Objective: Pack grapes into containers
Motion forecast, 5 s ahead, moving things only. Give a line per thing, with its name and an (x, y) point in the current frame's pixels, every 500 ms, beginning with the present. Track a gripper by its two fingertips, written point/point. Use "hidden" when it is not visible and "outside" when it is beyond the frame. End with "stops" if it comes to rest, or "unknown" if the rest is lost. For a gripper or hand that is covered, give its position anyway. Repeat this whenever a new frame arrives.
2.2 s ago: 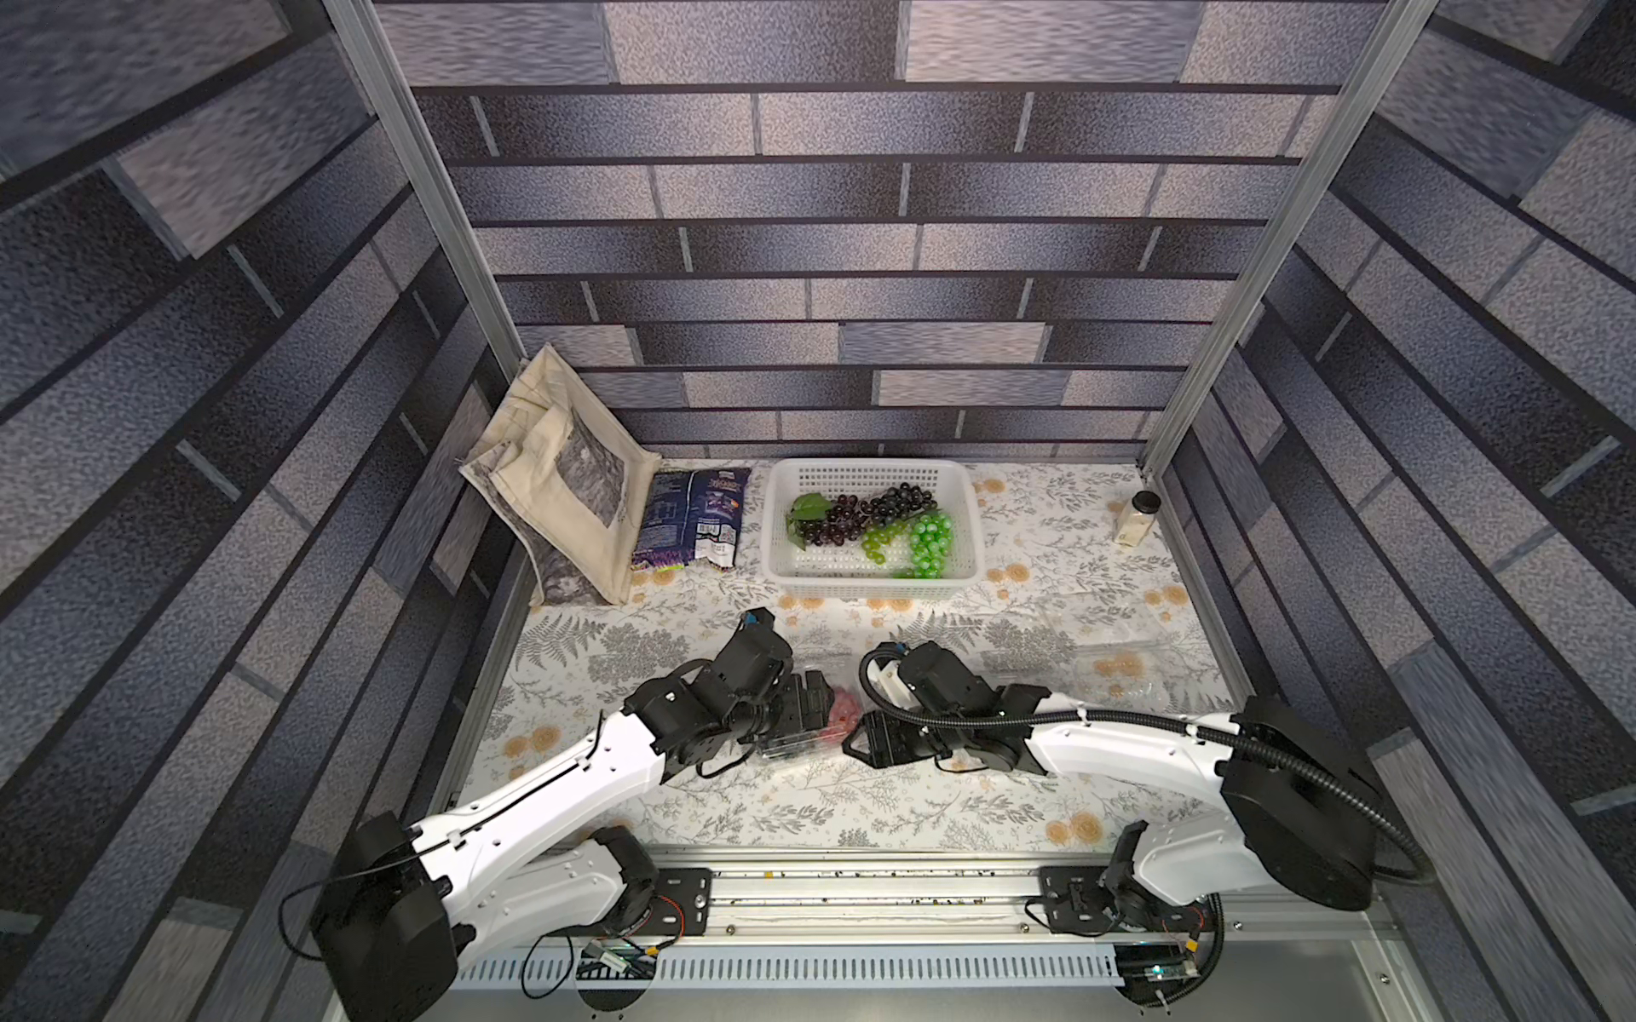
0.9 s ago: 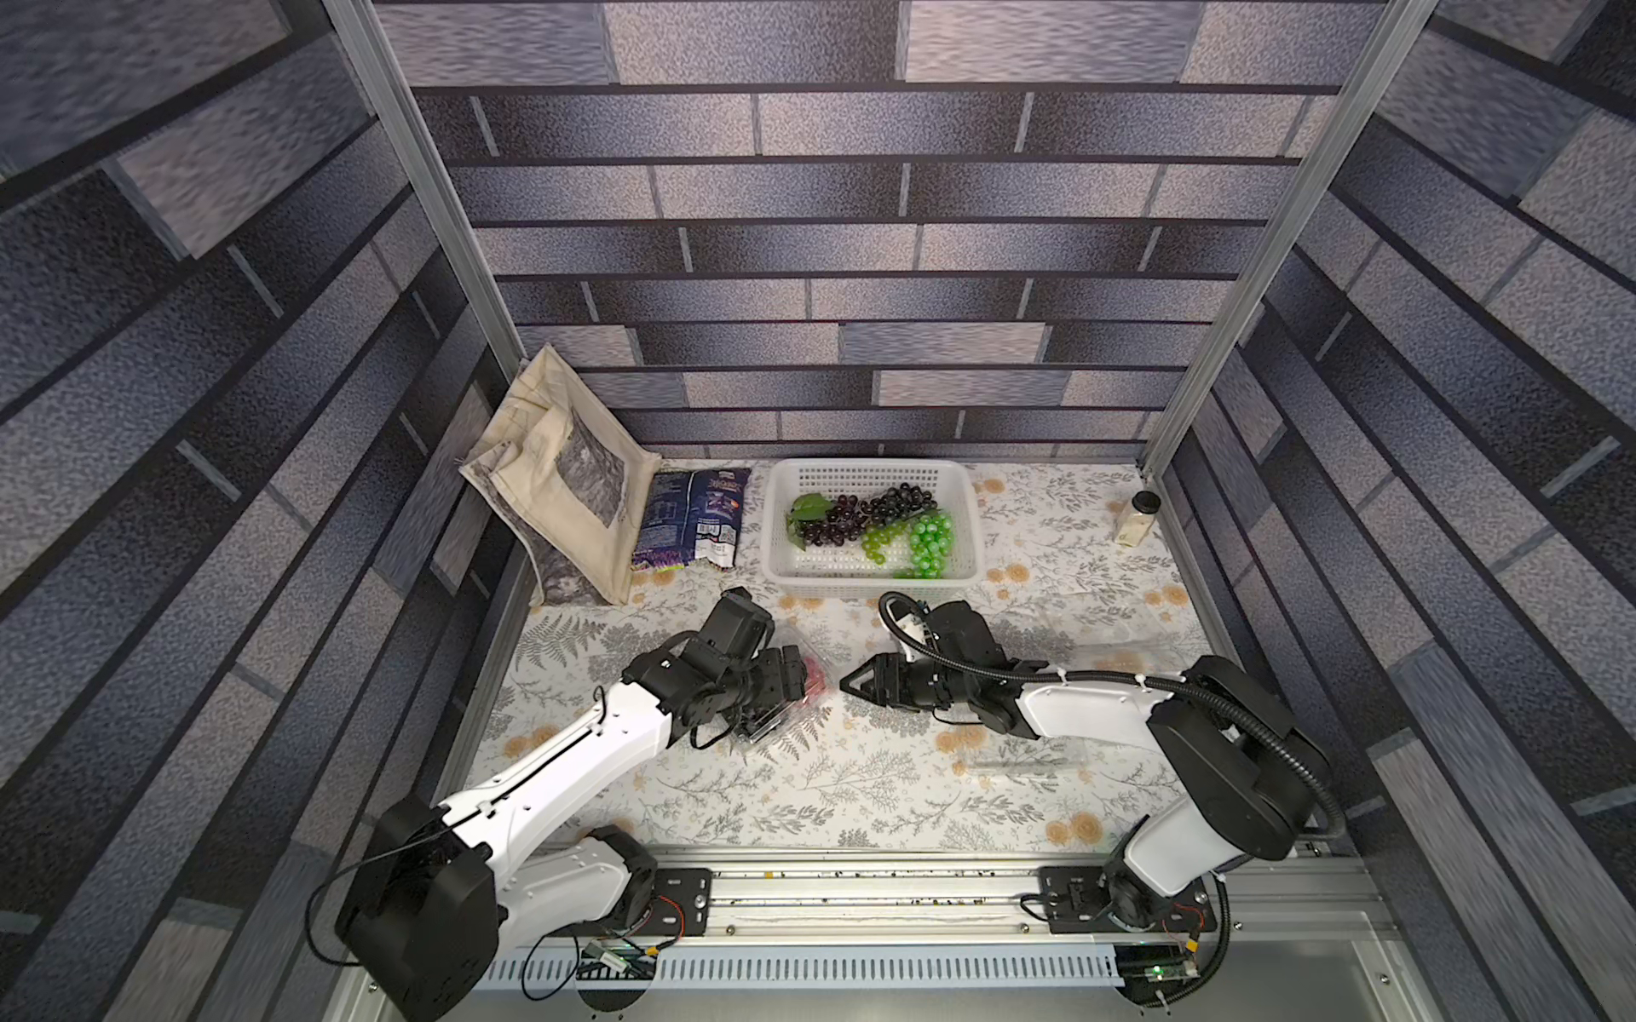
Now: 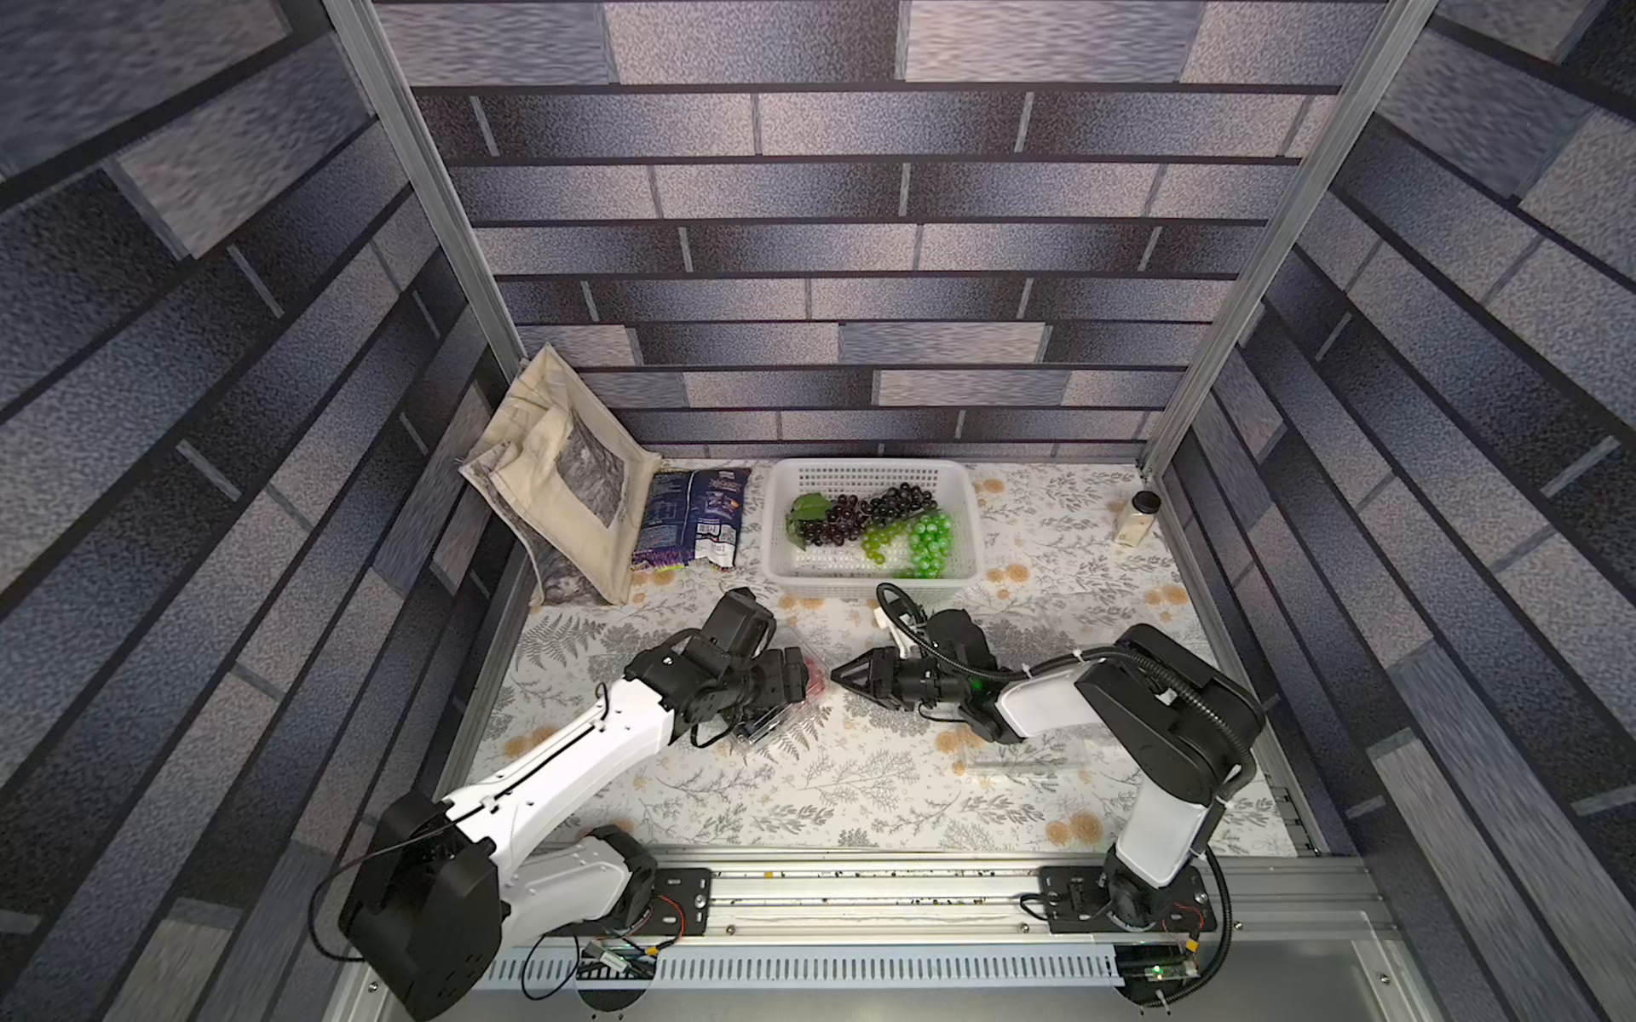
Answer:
clear clamshell with red and dark grapes: (780, 692) (780, 692) (780, 692) (779, 691) (777, 690) (777, 690) (787, 685) (806, 677) (818, 672) stops
robot's left gripper: (751, 686)/(807, 677) (751, 686)/(807, 678) (751, 687)/(807, 678) (750, 683)/(807, 674) (713, 697)/(773, 677) (704, 732)/(758, 698) (717, 702)/(768, 669) (754, 653)/(803, 628) (746, 633)/(796, 611) (718, 698)/(762, 675) (722, 714)/(755, 687)
robot's right gripper: (834, 674)/(843, 681) (834, 675)/(842, 682) (834, 678)/(835, 679) (834, 675)/(843, 682) (827, 624)/(852, 622) (820, 630)/(848, 626) (825, 630)/(852, 626) (848, 641)/(877, 637) (861, 639)/(885, 634) (840, 638)/(840, 638) (818, 645)/(818, 645)

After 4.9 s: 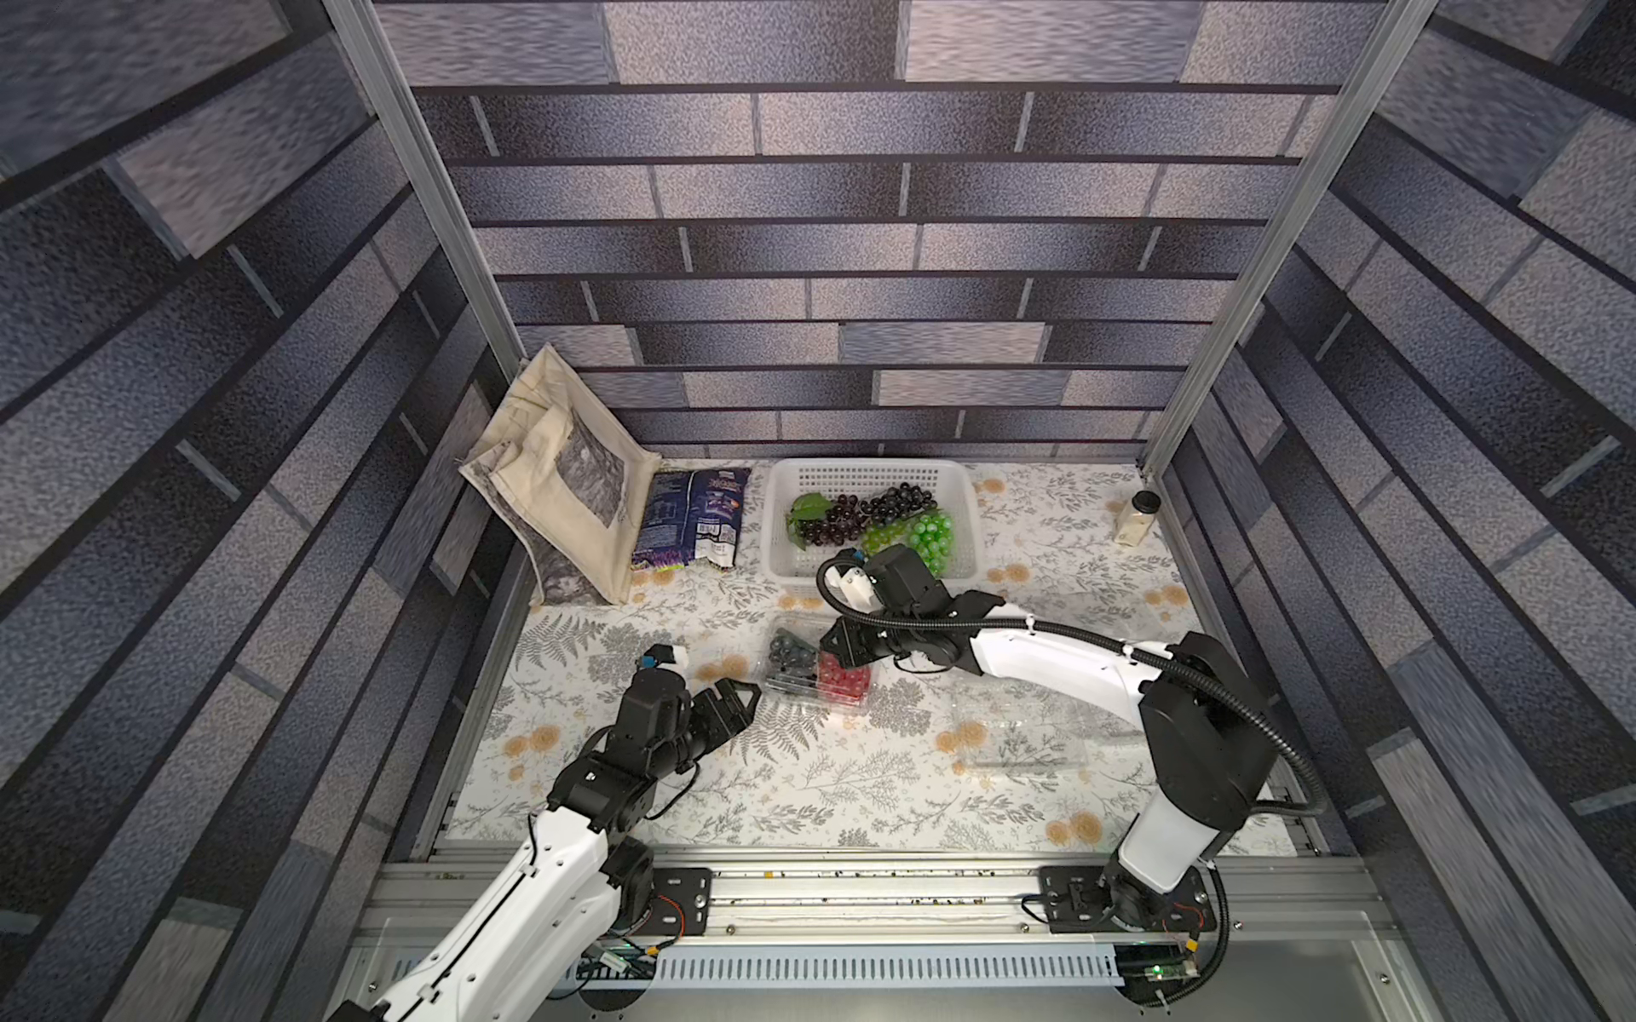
robot's left gripper: (721, 717)/(758, 691) (730, 704)/(757, 678) (737, 707)/(762, 682) (742, 700)/(762, 678) (738, 695)/(758, 672) (742, 694)/(761, 672) (754, 689)/(770, 671) (759, 681)/(769, 670) (765, 677)/(773, 668) stops

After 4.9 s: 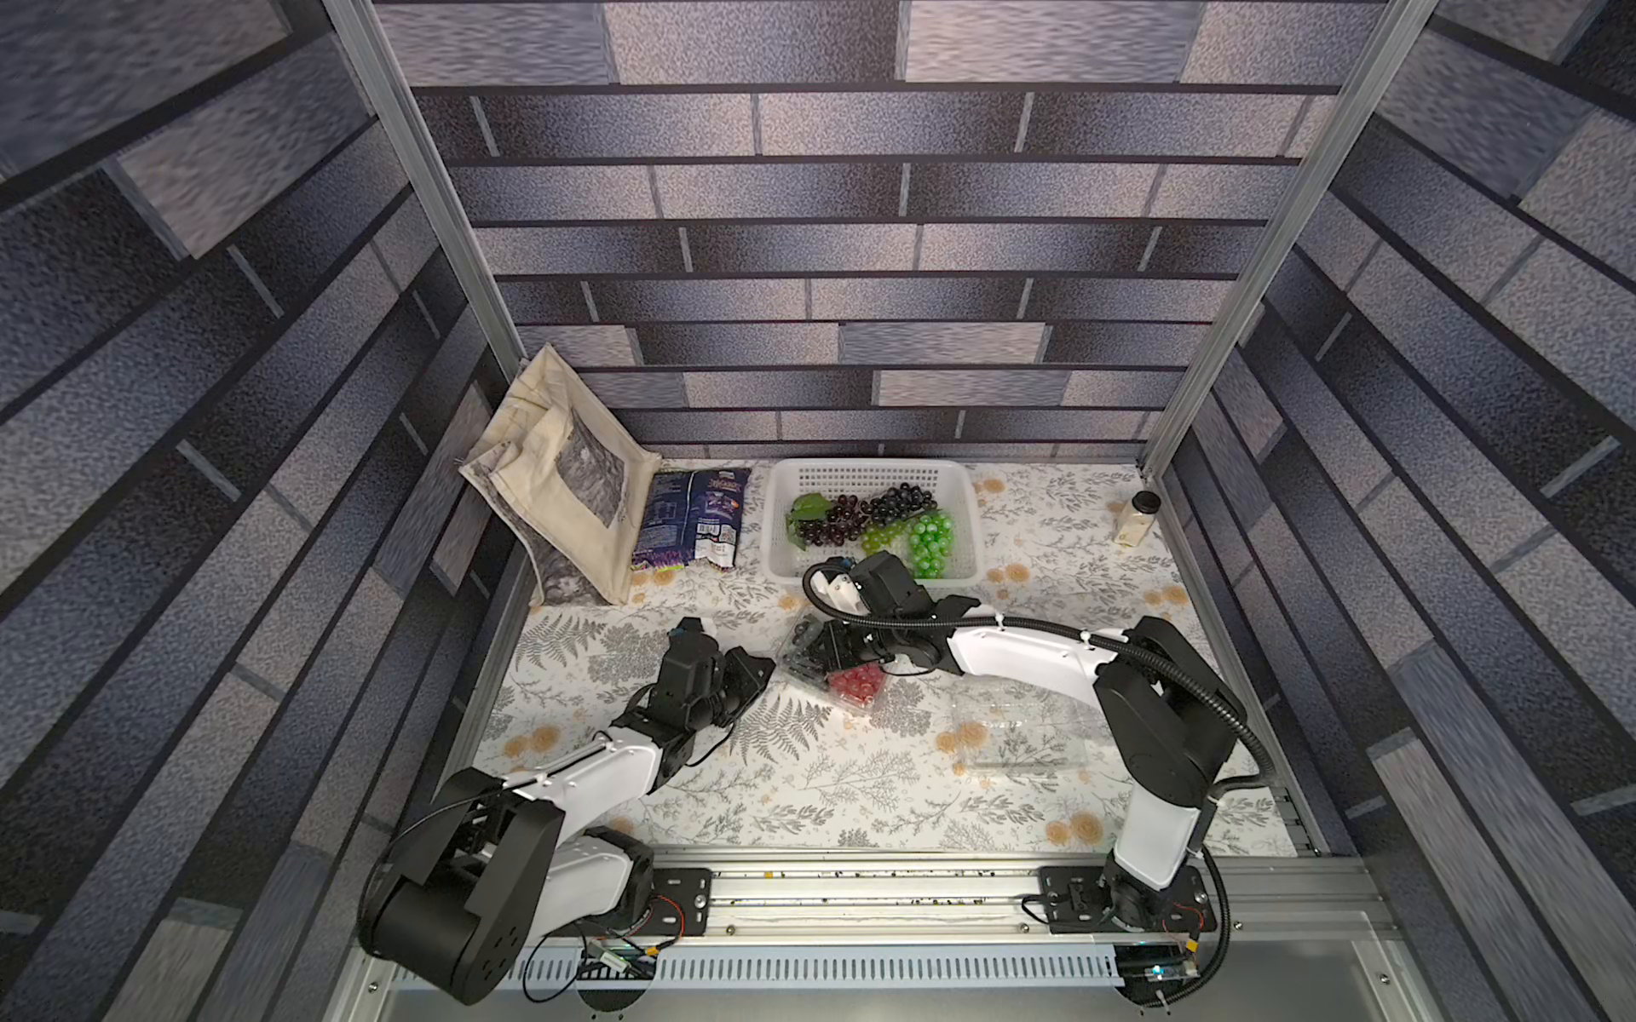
clear clamshell with red and dark grapes: (833, 667) (833, 665) (831, 662) (831, 662) (815, 662) (789, 668) (749, 672) (723, 677) hidden (713, 677) (699, 676)
robot's left gripper: (770, 669)/(774, 665) (763, 675)/(773, 664) (743, 681)/(771, 654) (736, 679)/(767, 652) (728, 687)/(761, 659) (723, 687)/(755, 658) (702, 685)/(735, 654) (690, 688)/(723, 656) (770, 687)/(813, 670) (795, 665)/(837, 647) (770, 665)/(809, 642)
robot's right gripper: (808, 652)/(808, 652) (809, 651)/(809, 651) (846, 647)/(877, 640) (866, 673)/(910, 669) (838, 654)/(878, 648) (808, 656)/(844, 652) (766, 666)/(801, 663) (747, 663)/(783, 662) (853, 634)/(897, 627) (932, 710)/(983, 705) (913, 714)/(958, 709)

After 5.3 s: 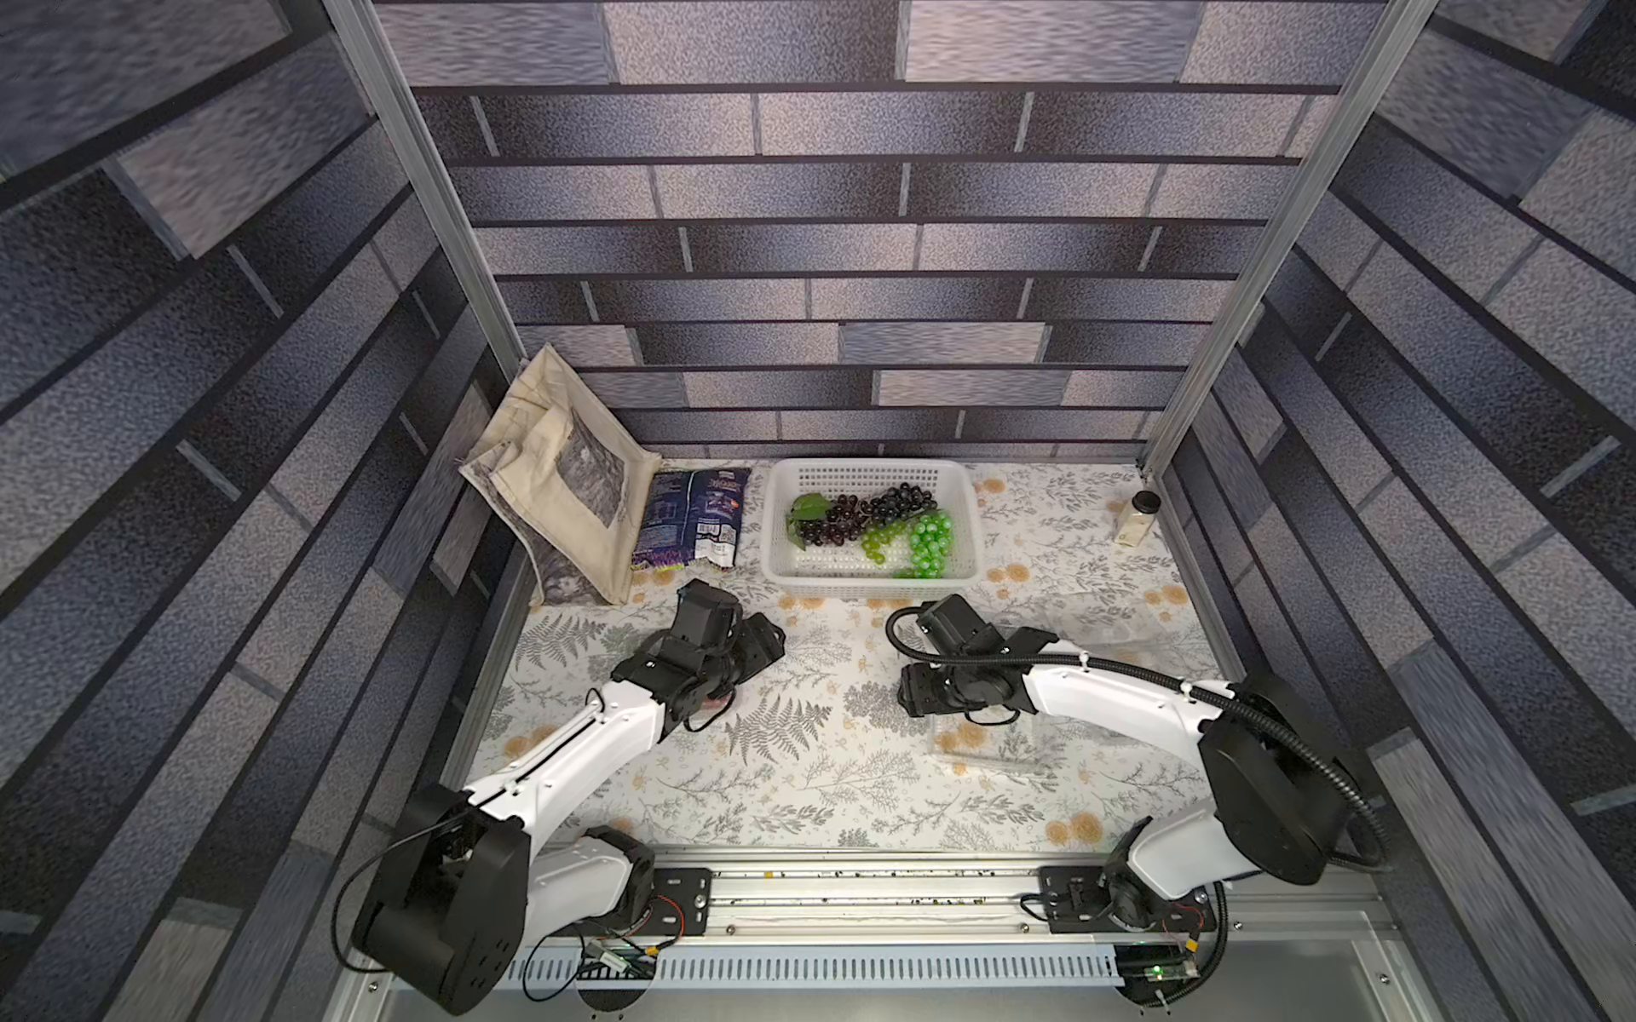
open clear clamshell: (997, 715) (922, 708) (878, 701) stops
bright green grape bunch: (925, 544) (925, 544) (925, 544) (925, 544) (925, 544) (925, 544) (925, 544) (925, 544) (927, 537) (922, 537) (908, 576)
robot's left gripper: (746, 662)/(784, 636) (729, 660)/(767, 632) (714, 663)/(753, 633) (722, 672)/(763, 644) (746, 621)/(795, 597) (763, 581)/(811, 558) (765, 575)/(809, 550) stops
robot's right gripper: (900, 699)/(934, 696) (852, 696)/(873, 691) (804, 696)/(823, 689) (805, 699)/(843, 683) (896, 574)/(940, 571) (914, 539)/(948, 538) (917, 547)/(946, 545) (933, 548)/(934, 548) (940, 523)/(940, 523) (943, 495)/(943, 495) (916, 548)/(916, 548)

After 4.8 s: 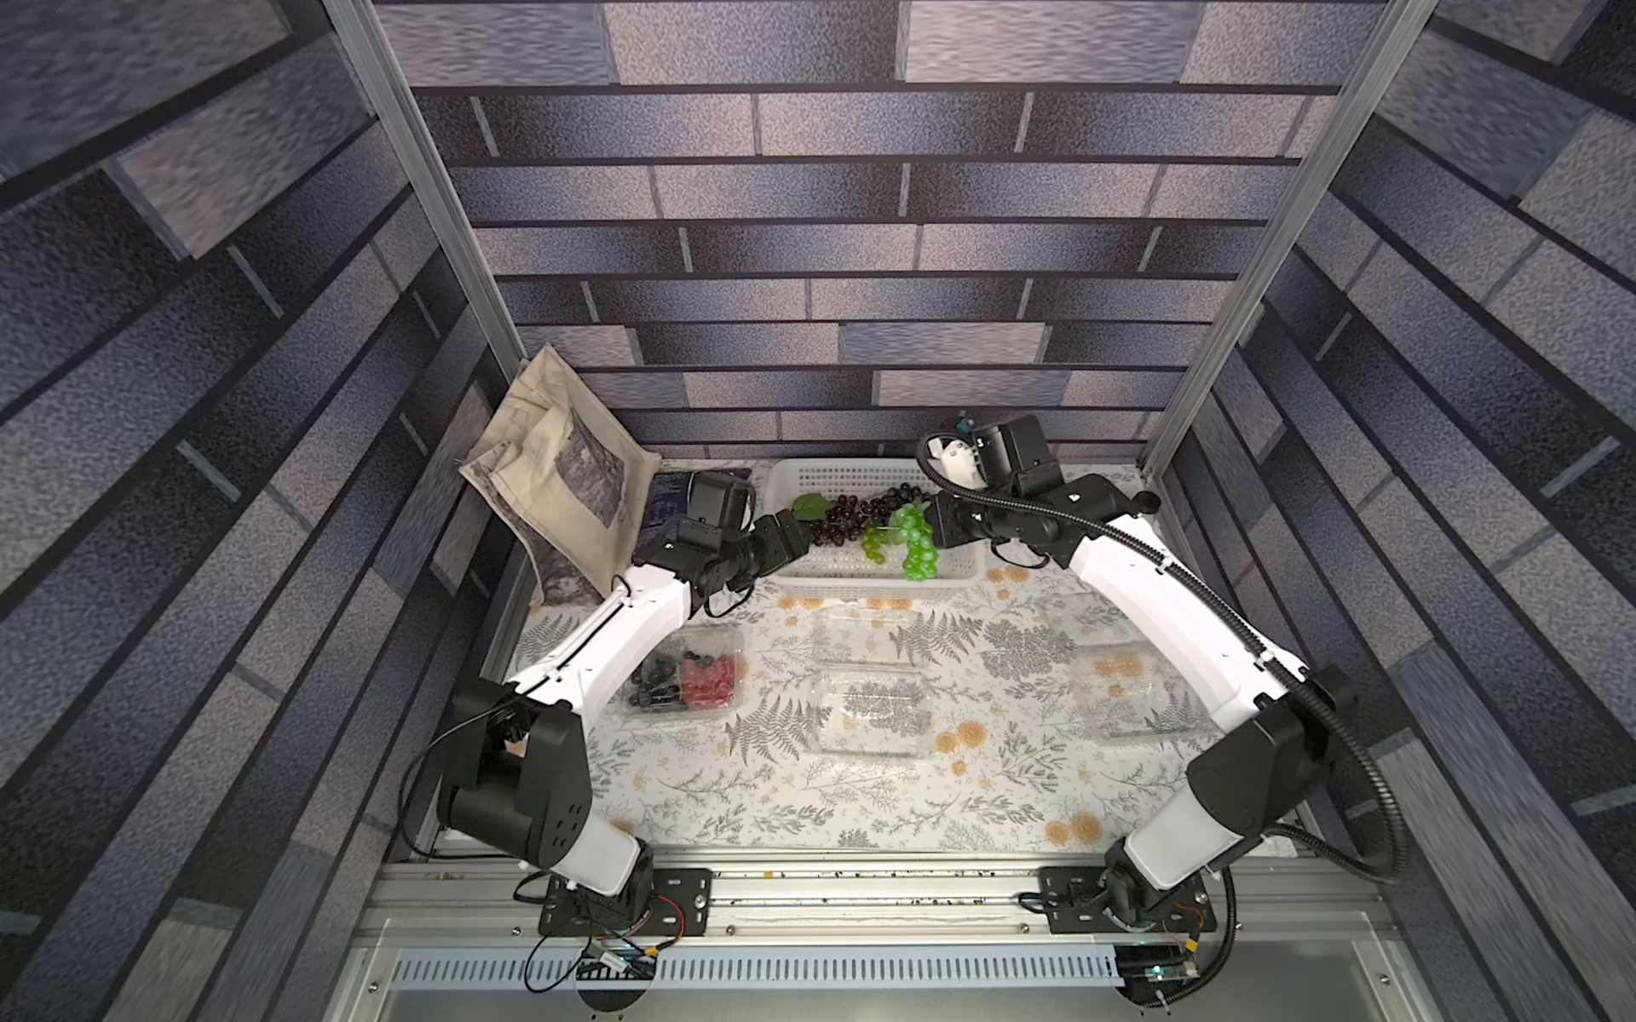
bright green grape bunch: (915, 542) (897, 629) (895, 703) (884, 718) stops
robot's left gripper: (768, 561)/(811, 536) (773, 597)/(820, 575) (767, 630)/(816, 610) (770, 651)/(820, 633) (772, 649)/(822, 631) (772, 651)/(822, 633) (776, 653)/(826, 635) (776, 653)/(827, 635) (772, 651)/(822, 632) (765, 646)/(816, 625) (747, 585)/(797, 559)
robot's right gripper: (927, 514)/(927, 514) (906, 597)/(906, 597) (898, 672)/(898, 672) (889, 694)/(889, 694) (889, 699)/(889, 699) (884, 709)/(884, 709) (898, 716)/(907, 713) (891, 718)/(902, 713) (878, 743)/(887, 739) (864, 701)/(877, 695) (879, 547)/(897, 544)

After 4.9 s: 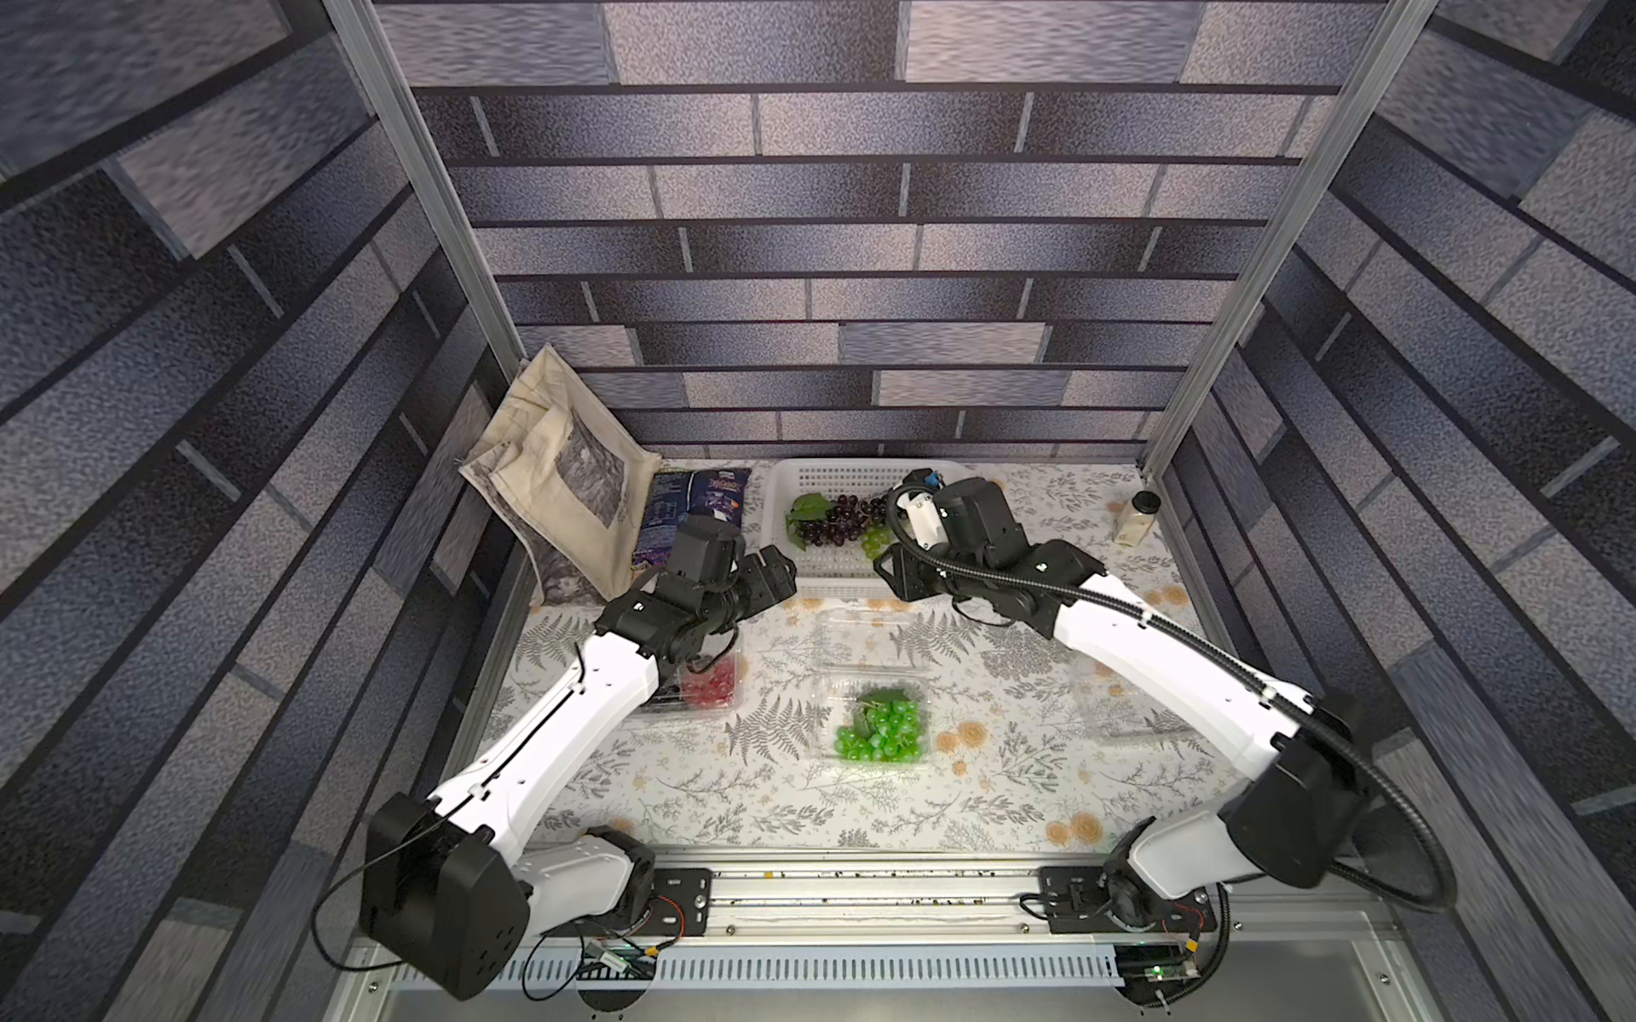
black grape bunch: (900, 503) (900, 503) (900, 503) (899, 503) (897, 503) (899, 505) (906, 498) (895, 516) (879, 580) (862, 644) (846, 708)
robot's left gripper: (744, 595)/(794, 569) (762, 556)/(809, 531) (764, 559)/(808, 533) (764, 563)/(806, 537) (764, 562)/(807, 536) (767, 561)/(809, 534) (766, 557)/(809, 531) (764, 563)/(807, 538) (763, 584)/(810, 562) (764, 605)/(813, 584) (760, 610)/(810, 590)
robot's right gripper: (877, 564)/(895, 560) (892, 514)/(922, 514) (898, 506)/(924, 508) (895, 490)/(926, 492) (902, 492)/(919, 494) (914, 498)/(914, 498) (922, 474)/(922, 474) (904, 499)/(904, 499) (887, 589)/(888, 589) (871, 673)/(872, 673) (849, 692)/(849, 692)

